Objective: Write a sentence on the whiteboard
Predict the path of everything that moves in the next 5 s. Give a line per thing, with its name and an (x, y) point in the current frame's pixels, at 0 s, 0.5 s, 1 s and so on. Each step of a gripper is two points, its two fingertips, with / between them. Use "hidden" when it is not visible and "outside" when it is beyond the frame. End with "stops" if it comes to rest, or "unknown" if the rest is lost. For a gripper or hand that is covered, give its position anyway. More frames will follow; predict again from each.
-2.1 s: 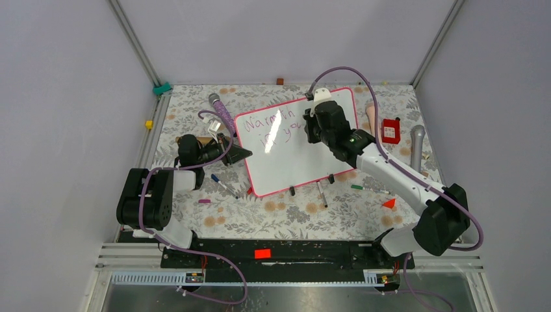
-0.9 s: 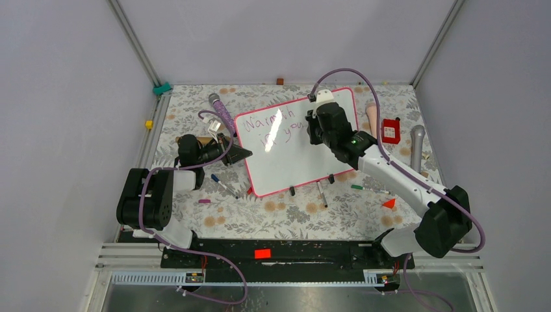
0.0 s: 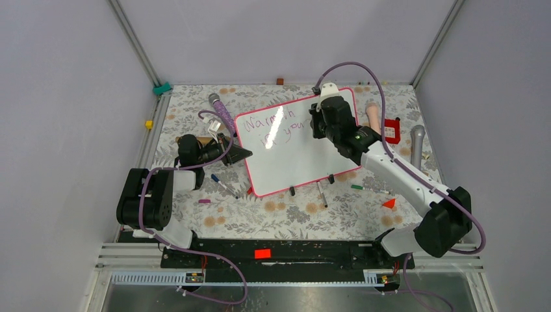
white marker with magenta ink: (314, 122) (313, 121) (315, 127) (315, 127) (315, 121) (316, 131) (288, 170) (278, 167) (273, 165) stops
robot's right gripper: (313, 123)/(314, 123) (312, 122)/(313, 122) (314, 129)/(316, 128) (314, 129)/(316, 129) (313, 122)/(314, 121) (319, 127)/(321, 127) (288, 169)/(289, 168) (278, 164)/(279, 163) (276, 160)/(277, 159) (270, 164)/(272, 163) (276, 167)/(277, 166)

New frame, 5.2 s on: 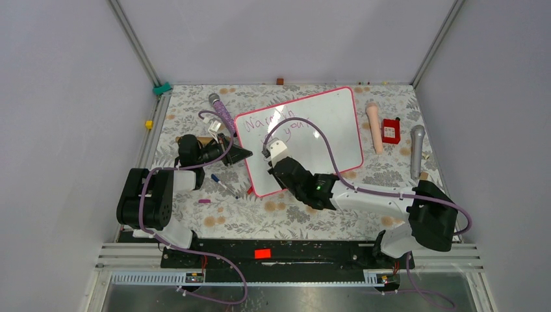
white marker with magenta ink: (273, 170) (275, 168) (276, 166) (278, 159) (278, 158) (277, 158) (276, 158) (274, 155) (273, 159) (283, 155) (287, 150)
robot's right gripper: (279, 168)/(280, 167) (274, 174)/(276, 173) (279, 164)/(280, 164) (284, 153)/(285, 152) (283, 155)/(285, 154) (282, 162)/(283, 161) (288, 159)/(289, 159) (283, 153)/(284, 153) (279, 162)/(280, 161) (289, 153)/(290, 152) (294, 151)/(296, 150)

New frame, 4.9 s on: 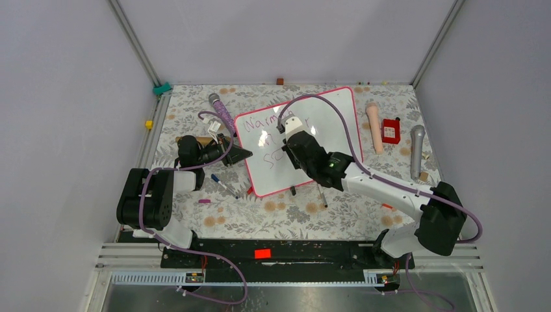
white marker with magenta ink: (287, 150) (286, 150) (288, 152) (289, 149) (289, 145) (294, 149) (302, 145) (305, 140) stops
robot's right gripper: (295, 150)/(296, 150) (294, 150)/(295, 149) (296, 155)/(297, 154) (300, 150)/(301, 150) (300, 146)/(301, 145) (303, 153)/(304, 152) (308, 147)/(310, 146) (310, 142)/(311, 142) (309, 137)/(310, 136) (304, 136)/(306, 136) (306, 143)/(307, 142)

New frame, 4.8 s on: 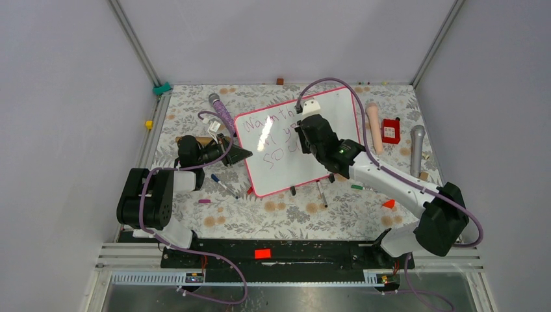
white marker with magenta ink: (301, 134) (304, 142) (310, 146) (311, 147) (309, 147) (318, 149) (320, 154) stops
robot's left gripper: (250, 151)/(251, 152) (250, 152)/(251, 152) (250, 152)/(251, 152) (250, 152)/(251, 152) (250, 152)/(251, 152) (248, 151)/(250, 152) (234, 150)/(243, 156) (193, 152)/(211, 148) (179, 193)/(187, 172) (192, 212)/(195, 193) (200, 208)/(202, 198)
robot's right gripper: (304, 137)/(306, 136) (307, 151)/(309, 150) (311, 155)/(313, 154) (313, 153)/(314, 153) (312, 151)/(313, 150) (316, 150)/(317, 150) (320, 153)/(322, 153) stops

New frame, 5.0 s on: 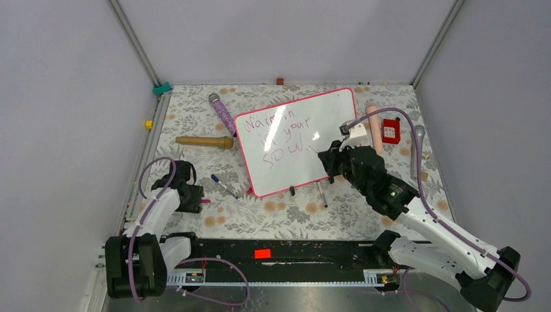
white marker with magenta ink: (320, 154) (309, 159) (271, 186) (257, 180) (250, 178) (245, 177) (242, 177) (238, 176) (232, 175) (226, 174) (232, 178)
magenta marker cap: (204, 201) (214, 192) (222, 176) (224, 172) (224, 172) (224, 172) (223, 172) (222, 172) (217, 169) (212, 166) (221, 172)
robot's left gripper: (200, 208)/(202, 198) (212, 193)/(212, 192) (218, 174)/(218, 174) (220, 171)/(220, 170) (221, 172)/(221, 171) (221, 172)/(220, 171) (221, 172)/(220, 171) (221, 172)/(220, 171) (214, 168)/(214, 167) (211, 167)/(211, 166) (223, 179)/(222, 168)
robot's right gripper: (320, 153)/(322, 152) (310, 158)/(312, 157) (268, 186)/(269, 185) (255, 179)/(256, 178) (248, 177)/(249, 176) (245, 177)/(246, 176) (243, 177)/(244, 176) (237, 176)/(238, 175) (223, 171)/(224, 170) (218, 169)/(219, 168) (226, 174)/(227, 173)

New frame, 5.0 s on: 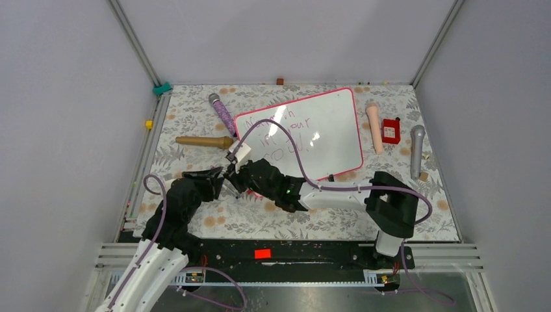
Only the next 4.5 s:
magenta marker cap: (220, 172) (226, 174) (230, 174) (233, 173) stops
robot's left gripper: (221, 177)/(220, 168) (193, 188)/(202, 169) (177, 193)/(196, 174) (182, 176)/(206, 166) (186, 167)/(211, 161) (182, 165)/(207, 161) (181, 157)/(206, 154) (177, 154)/(203, 151) (186, 154)/(211, 154) (189, 144)/(214, 143)
robot's right gripper: (225, 173)/(226, 172) (234, 177)/(235, 176) (220, 175)/(238, 162) (279, 159)/(299, 149) (341, 165)/(362, 162) (353, 163)/(373, 161) (368, 148)/(387, 151) (363, 148)/(387, 152) stops

